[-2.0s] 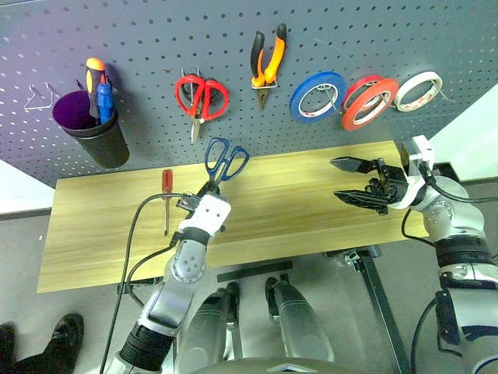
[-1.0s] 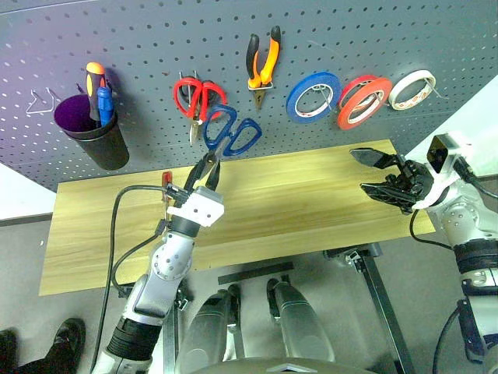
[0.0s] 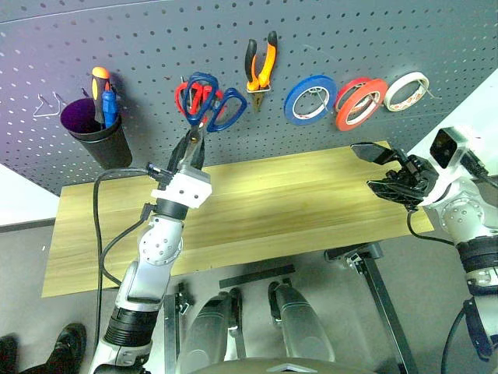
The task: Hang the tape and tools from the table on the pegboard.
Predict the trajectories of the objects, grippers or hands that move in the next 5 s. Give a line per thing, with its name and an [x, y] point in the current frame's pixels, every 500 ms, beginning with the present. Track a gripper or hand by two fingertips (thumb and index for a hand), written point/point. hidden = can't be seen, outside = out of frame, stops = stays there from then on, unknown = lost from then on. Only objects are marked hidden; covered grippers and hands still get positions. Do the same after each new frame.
blue-handled scissors: [209, 110] [202, 118] [195, 126] [198, 125] [197, 123] [200, 124] [204, 125] [206, 125] [205, 124] [205, 122] [204, 115]
left gripper: [191, 129]/[203, 135] [187, 137]/[198, 142] [183, 144]/[194, 148] [188, 144]/[200, 148] [191, 139]/[201, 142] [190, 141]/[202, 145] [178, 143]/[207, 152] [157, 170]/[197, 177] [144, 193]/[181, 198] [133, 193]/[169, 194] [135, 189]/[171, 189]
right gripper: [350, 146]/[366, 182] [348, 146]/[364, 183] [347, 147]/[361, 183] [345, 147]/[360, 183] [345, 147]/[358, 183] [344, 147]/[358, 183] [343, 148]/[357, 184] [334, 156]/[347, 193] [328, 162]/[339, 198] [327, 168]/[339, 204] [332, 176]/[345, 214]

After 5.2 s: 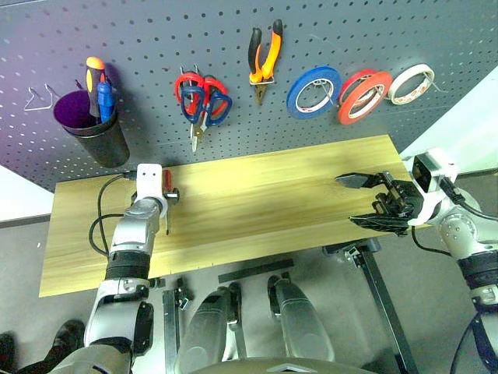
blue-handled scissors: [204, 111] [202, 110] [198, 110] [202, 109] [204, 110] [204, 110] [210, 118] [216, 125] [219, 129] stops
red-handled screwdriver: [167, 195] [167, 194] [167, 195] [173, 218] hidden [178, 196] [172, 160] [166, 125] [153, 85] [139, 53] [123, 49]
left gripper: [141, 188]/[176, 189] [148, 182]/[182, 182] [162, 183]/[171, 184] [170, 203]/[180, 205] [167, 203]/[177, 205] [174, 186]/[186, 190] [168, 148]/[182, 154] [162, 110]/[179, 117] [149, 67]/[167, 77] [137, 28]/[157, 39] [120, 21]/[141, 31]
right gripper: [335, 178]/[349, 218] [338, 180]/[352, 219] [336, 179]/[349, 218] [331, 175]/[342, 212] [328, 171]/[338, 206] [335, 168]/[342, 201] [334, 158]/[341, 192] [333, 149]/[340, 184] [333, 145]/[339, 179] [332, 147]/[339, 181] [332, 152]/[339, 185]

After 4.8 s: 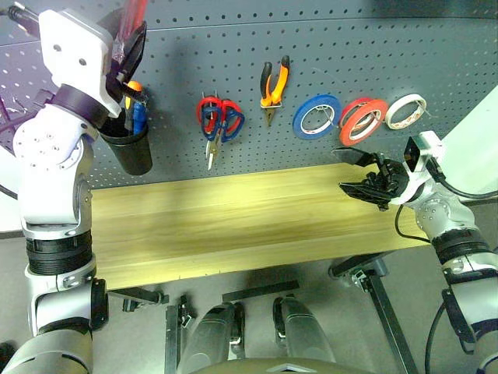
blue-handled scissors: [220, 130] [218, 130] [216, 131] [214, 131] [214, 133] [213, 134] [212, 138] [210, 143] [208, 148] [207, 151] [208, 156]
red-handled screwdriver: [127, 41] [118, 61] [110, 81] [102, 100] hidden hidden hidden hidden [124, 143] [124, 144] [128, 149]
left gripper: [124, 10]/[146, 21] [114, 37]/[134, 46] [103, 63]/[123, 71] [97, 87]/[119, 95] [122, 80]/[151, 96] [146, 72]/[184, 97] [181, 100]/[214, 128] [189, 131]/[219, 153] [197, 161]/[225, 178] [187, 176]/[216, 187] [166, 188]/[198, 194]
right gripper: [331, 151]/[338, 184] [333, 153]/[341, 186] [334, 154]/[343, 189] [334, 155]/[344, 190] [334, 153]/[342, 188] [333, 150]/[341, 186] [324, 153]/[329, 184] [307, 159]/[306, 182] [290, 165]/[283, 179] [293, 170]/[276, 177] [312, 181]/[284, 184]

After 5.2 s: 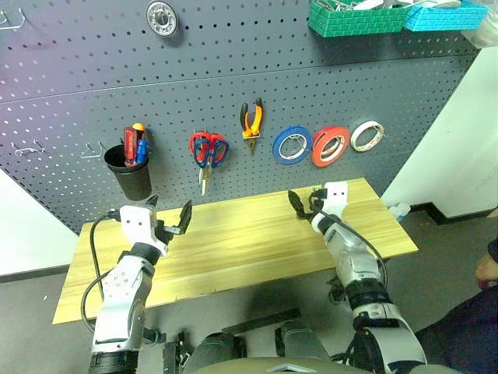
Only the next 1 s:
left gripper: [157, 195]/[191, 199] [147, 195]/[181, 196] [150, 188]/[184, 190]
right gripper: [321, 187]/[289, 190] [314, 187]/[282, 190] [311, 181]/[279, 184]
human hand: [488, 286]/[482, 288] [493, 293]/[486, 295] [496, 286]/[493, 289]

